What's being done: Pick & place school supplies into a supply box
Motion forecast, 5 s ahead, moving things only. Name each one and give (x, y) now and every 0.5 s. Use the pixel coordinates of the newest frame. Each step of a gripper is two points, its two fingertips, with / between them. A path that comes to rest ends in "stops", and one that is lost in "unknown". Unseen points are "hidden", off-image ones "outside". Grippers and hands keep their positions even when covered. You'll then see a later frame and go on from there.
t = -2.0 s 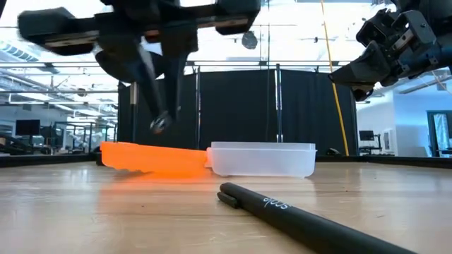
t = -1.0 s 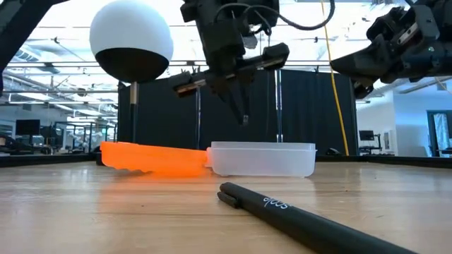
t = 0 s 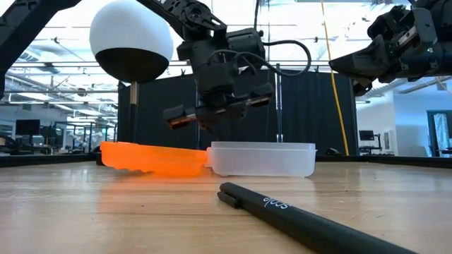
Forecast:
black pen with white lettering: (318, 226) (318, 226) (318, 226) (318, 226) (318, 226) (318, 226) (318, 226) (318, 226) (318, 226) (318, 226) (367, 213)
robot's left gripper: (237, 150)/(230, 152) (229, 143)/(216, 146) outside (147, 14)/(147, 14) (113, 54)/(113, 54) (118, 61)/(116, 61) (116, 69)/(116, 69) (118, 60)/(116, 59) (119, 52)/(116, 51) stops
robot's right gripper: (333, 68)/(333, 68) (333, 68)/(333, 68) (333, 67)/(333, 67) (333, 66)/(333, 66) (332, 67)/(332, 67) (306, 37)/(306, 37) outside (245, 20)/(254, 29) (250, 111)/(310, 141) (269, 240)/(318, 244) outside

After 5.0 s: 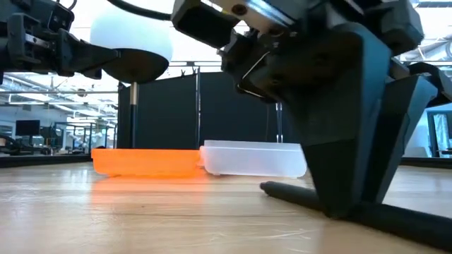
black pen with white lettering: (367, 213) (344, 210) (284, 139) (236, 83) hidden hidden hidden hidden hidden hidden hidden
robot's left gripper: (119, 53)/(116, 52) (119, 55)/(116, 53) (119, 55)/(116, 53) (118, 56)/(116, 54) (118, 56)/(116, 54) (118, 63)/(115, 61) (114, 62)/(111, 61) (112, 61)/(112, 60) (114, 33)/(114, 33) (120, 54)/(120, 54) (115, 53)/(114, 53)
robot's right gripper: outside (316, 219)/(320, 219) (219, 29)/(222, 31) (237, 96)/(240, 97) (258, 151)/(260, 151) (248, 141)/(259, 145) (236, 83)/(241, 88) (212, 22)/(212, 22) outside (351, 38)/(351, 38) (339, 49)/(339, 49)

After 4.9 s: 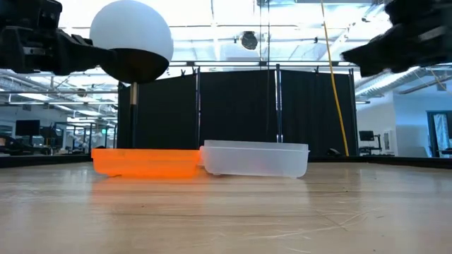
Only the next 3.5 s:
robot's left gripper: (114, 52)/(114, 52) (112, 58)/(112, 58) (114, 62)/(114, 62) stops
robot's right gripper: (342, 42)/(342, 42) (355, 39)/(355, 39) (361, 50)/(361, 50) stops

